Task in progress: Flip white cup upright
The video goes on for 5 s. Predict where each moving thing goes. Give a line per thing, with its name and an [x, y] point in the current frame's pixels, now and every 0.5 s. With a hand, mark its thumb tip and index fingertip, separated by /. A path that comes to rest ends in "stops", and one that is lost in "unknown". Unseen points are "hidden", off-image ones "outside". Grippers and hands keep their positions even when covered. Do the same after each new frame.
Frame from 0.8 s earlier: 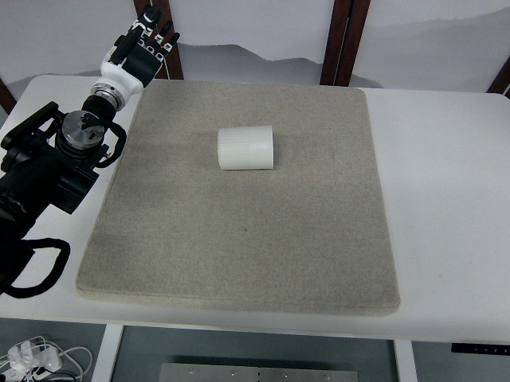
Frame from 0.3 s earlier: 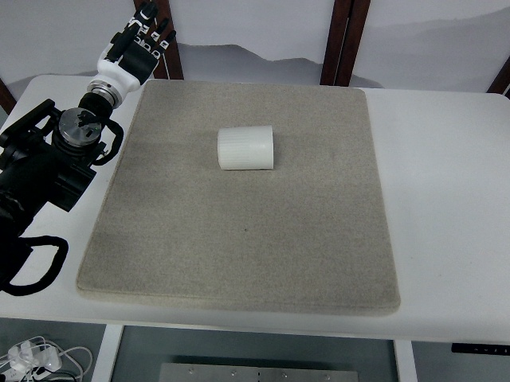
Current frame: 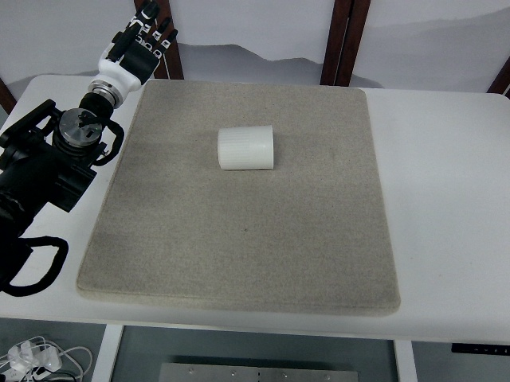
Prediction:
white cup: [245, 148] [245, 148] [245, 148] [245, 148] [245, 148] [245, 148] [245, 149] [250, 141] [259, 127] [262, 102] [258, 80]
black and white robot hand: [138, 26]/[147, 2] [166, 32]/[173, 0] [209, 48]/[217, 1] [222, 103]/[247, 50] [225, 146]/[261, 97] [241, 161]/[276, 117] [251, 169]/[284, 126] [259, 163]/[288, 119] [268, 149]/[294, 105] [269, 118]/[287, 70] [263, 88]/[271, 35]

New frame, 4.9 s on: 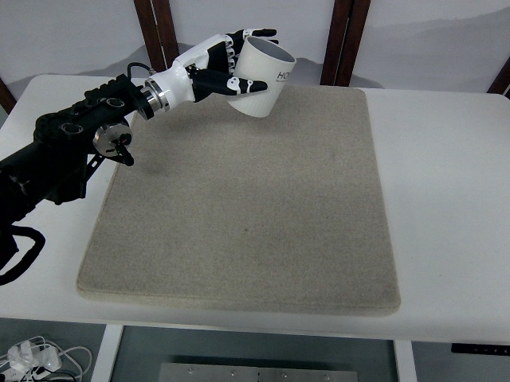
white cup: [261, 77] [245, 89] [228, 100] [222, 110] [222, 120] [222, 124] [224, 128] [217, 142] [214, 146] stops
black and white robot hand: [266, 86]/[276, 33] [250, 95]/[254, 45] [234, 104]/[232, 57] [228, 114]/[224, 69] [229, 125]/[225, 80] [230, 128]/[225, 84] [231, 127]/[227, 84] [231, 119]/[224, 69] [217, 84]/[205, 32] [199, 44]/[179, 3] [169, 39]/[156, 7]

